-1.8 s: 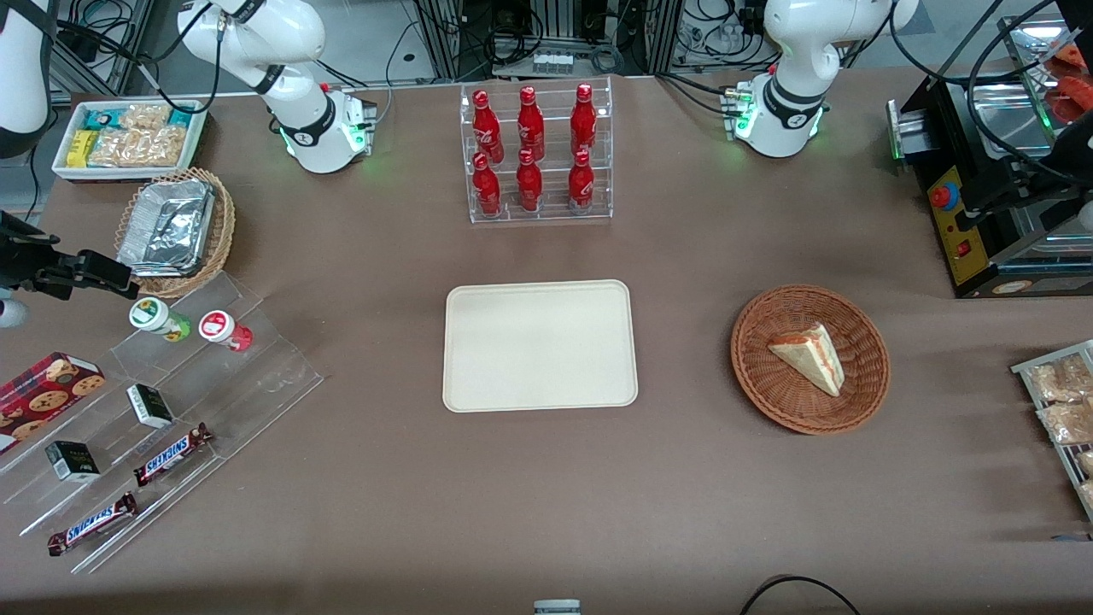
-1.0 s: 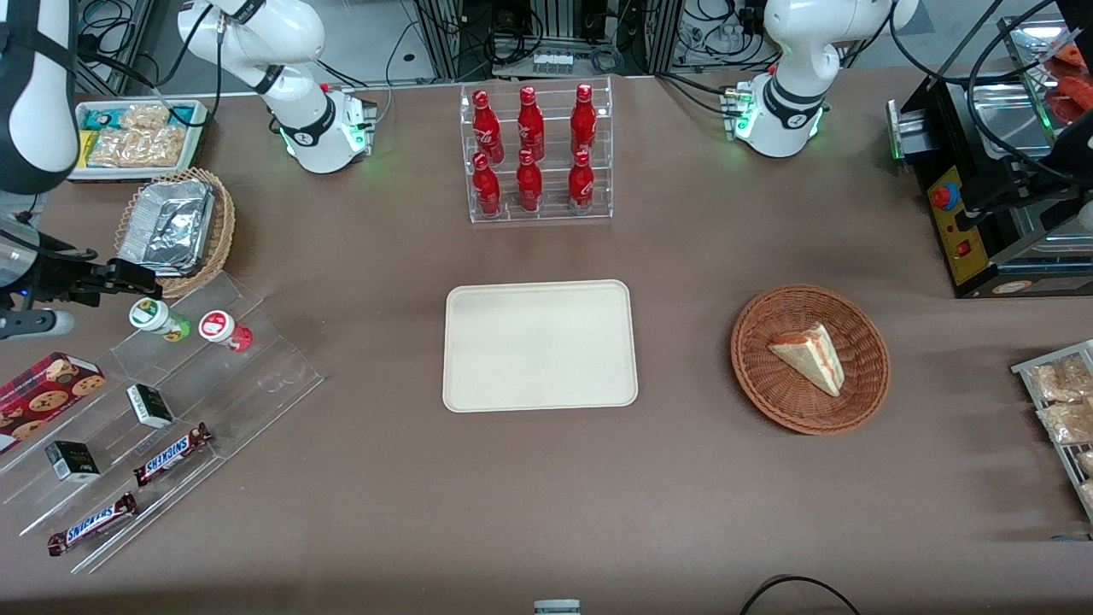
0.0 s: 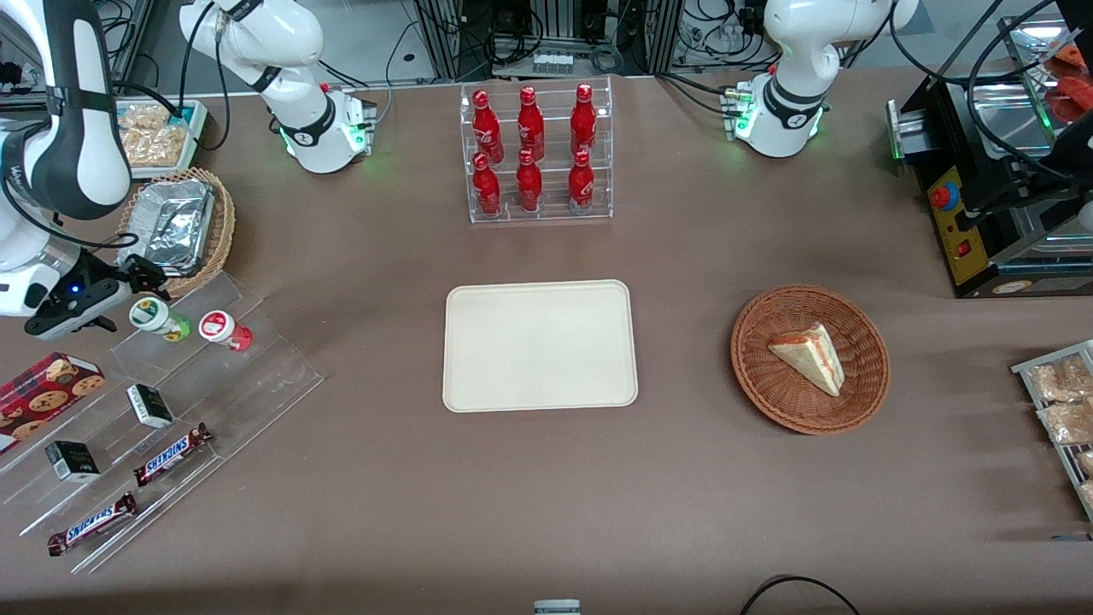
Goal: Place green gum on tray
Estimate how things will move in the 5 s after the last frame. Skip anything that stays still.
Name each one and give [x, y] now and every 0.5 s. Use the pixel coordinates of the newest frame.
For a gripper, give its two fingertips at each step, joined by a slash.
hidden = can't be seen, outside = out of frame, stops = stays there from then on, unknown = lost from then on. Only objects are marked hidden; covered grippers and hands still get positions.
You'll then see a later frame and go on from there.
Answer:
green gum bottle with white lid: [159, 319] [159, 319] [159, 319] [158, 319] [149, 314] [156, 307] [238, 290] [352, 272] hidden hidden hidden
gripper: [115, 326]/[165, 298] [119, 329]/[168, 302] [123, 331]/[172, 304] [135, 330]/[170, 311] [138, 329]/[168, 311] [123, 316]/[154, 296] [207, 295]/[240, 278] [334, 267]/[369, 260] [440, 281]/[473, 281] [501, 311]/[530, 312] [515, 320]/[543, 320]

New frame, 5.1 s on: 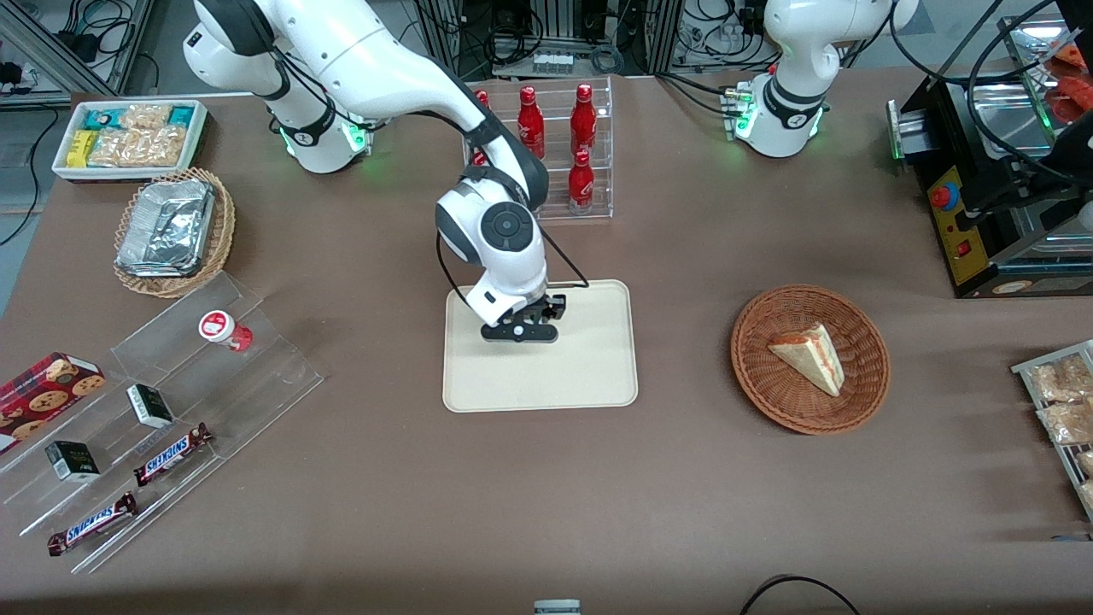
gripper: [517, 321]/[544, 322] [522, 324]/[549, 325] [515, 325]/[559, 325] [485, 315]/[535, 319] [408, 272]/[461, 279] [272, 254]/[328, 252] [179, 264]/[237, 255] [122, 276]/[182, 266] [85, 291]/[147, 283] [93, 291]/[154, 282] [102, 294]/[163, 285]

